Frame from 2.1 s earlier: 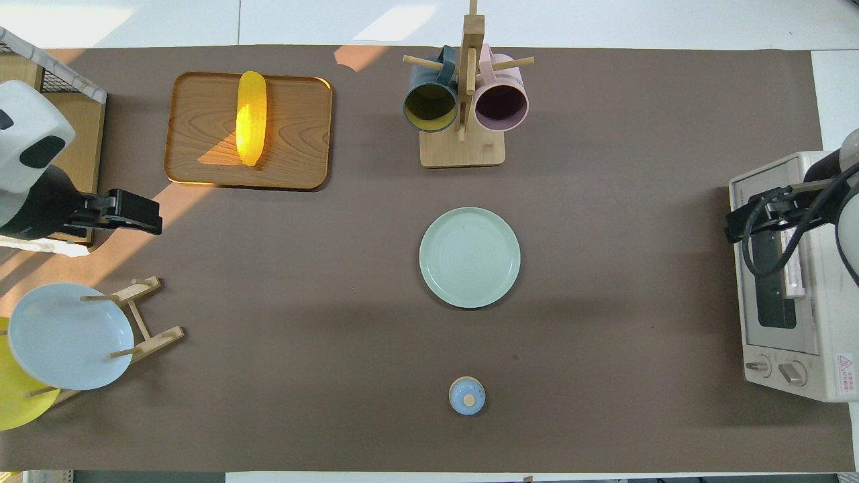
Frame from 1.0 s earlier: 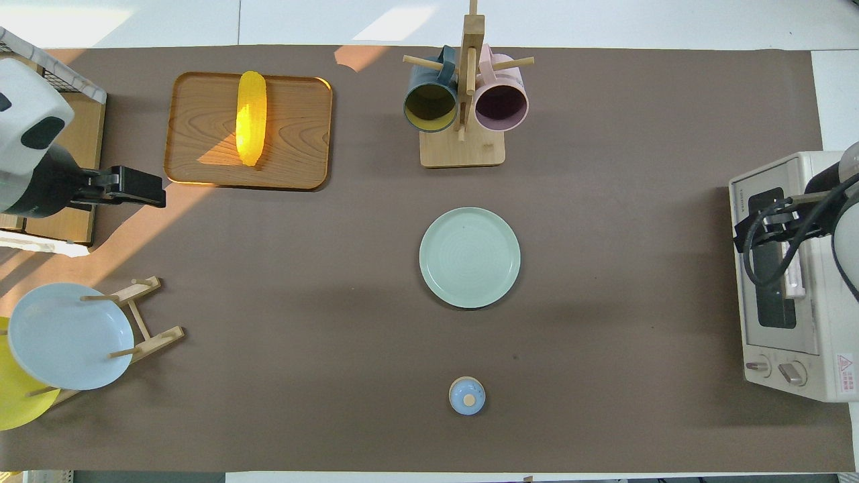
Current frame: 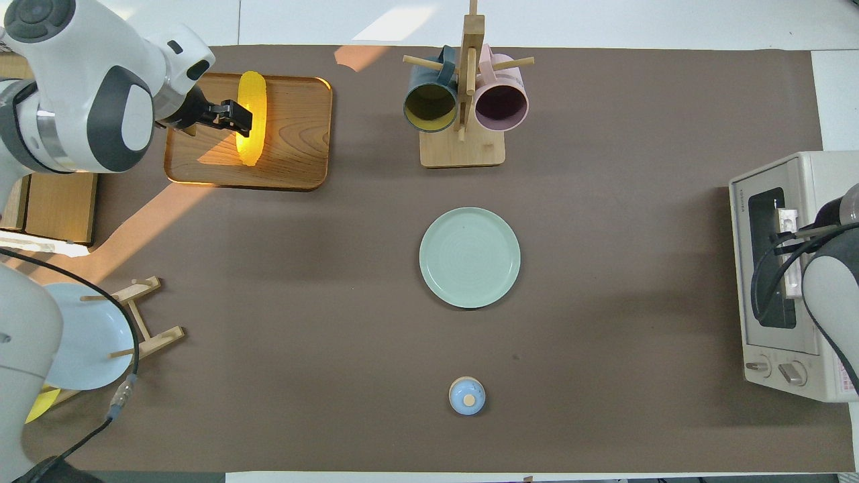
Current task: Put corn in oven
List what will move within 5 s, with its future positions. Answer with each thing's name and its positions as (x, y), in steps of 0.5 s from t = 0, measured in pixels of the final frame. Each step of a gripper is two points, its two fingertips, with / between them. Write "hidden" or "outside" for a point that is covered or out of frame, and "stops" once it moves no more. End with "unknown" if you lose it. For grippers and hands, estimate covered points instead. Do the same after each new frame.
yellow corn cob: (251, 118) (251, 118) (251, 118) (250, 118) (245, 115) (253, 142) (334, 215) (431, 265) (472, 262) (469, 258) (467, 256)
oven door with glass window: (774, 255) (774, 255) (774, 255) (741, 257) (709, 260) (698, 262) stops
robot's left gripper: (242, 128)/(192, 128) (261, 111)/(215, 109) (271, 116)/(227, 111) (264, 117)/(230, 112) (261, 117)/(235, 113) (259, 128)/(228, 129) (348, 218)/(317, 218) (456, 263)/(425, 265) (485, 252)/(457, 253) (489, 248)/(444, 251) (358, 195)/(302, 200)
robot's right gripper: (790, 246)/(790, 246) (794, 251)/(793, 251) (793, 255)/(792, 255) (718, 255)/(717, 255) (663, 254)/(662, 254) (647, 256)/(647, 256) (617, 251)/(615, 251) (624, 225)/(621, 224) (627, 221)/(617, 220) (626, 205)/(608, 205) (586, 198)/(557, 199)

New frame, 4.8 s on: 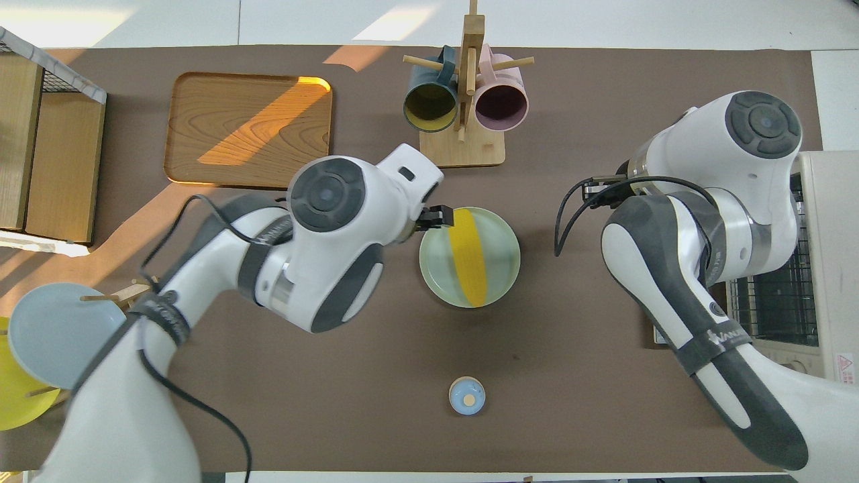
yellow corn cob: (467, 256) hidden hidden (467, 256) (503, 245) (577, 228) (629, 220) hidden hidden hidden hidden
pale green plate: (470, 256) hidden hidden (475, 258) (499, 246) (564, 229) (617, 220) hidden hidden hidden hidden
robot's left gripper: (436, 218)/(384, 224) (264, 176)/(204, 180) (177, 206)/(110, 207) (186, 219)/(119, 219) (180, 216)/(111, 215) (174, 215)/(106, 215) stops
robot's right gripper: (612, 202)/(594, 203) (506, 206)/(477, 206) (442, 225)/(419, 224) (437, 256)/(418, 256) (439, 256)/(437, 256) (510, 227)/(509, 227) (640, 216)/(638, 216) (708, 257)/(706, 257) (725, 262)/(723, 263) (734, 261)/(721, 262) (731, 247)/(716, 249)

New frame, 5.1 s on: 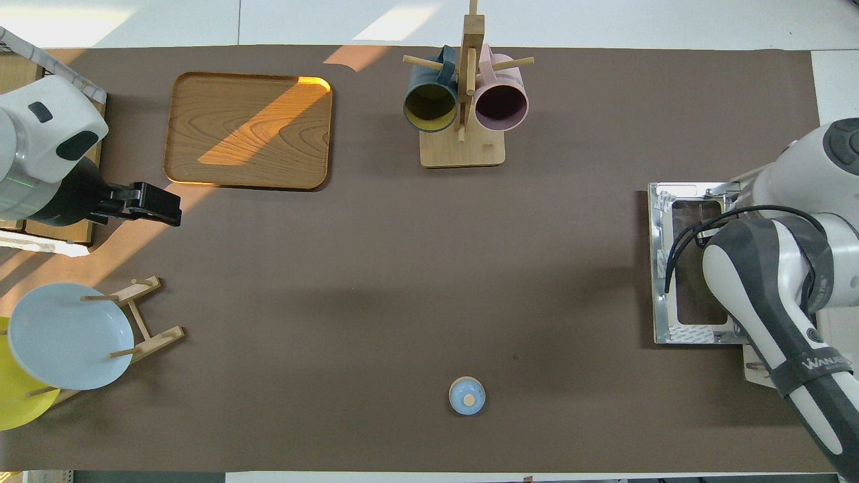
oven door with glass window: (697, 263) (697, 263) (697, 263) (698, 263) (709, 261) (766, 256) (774, 255) stops
robot's right gripper: (727, 242)/(713, 244) (650, 237)/(650, 238) (634, 251)/(633, 251) (640, 256)/(639, 256) (658, 251)/(658, 251) (788, 239)/(787, 239) (810, 228)/(770, 237) (826, 202)/(756, 217) (804, 217)/(734, 229) (797, 227)/(725, 236) (807, 231)/(734, 238)

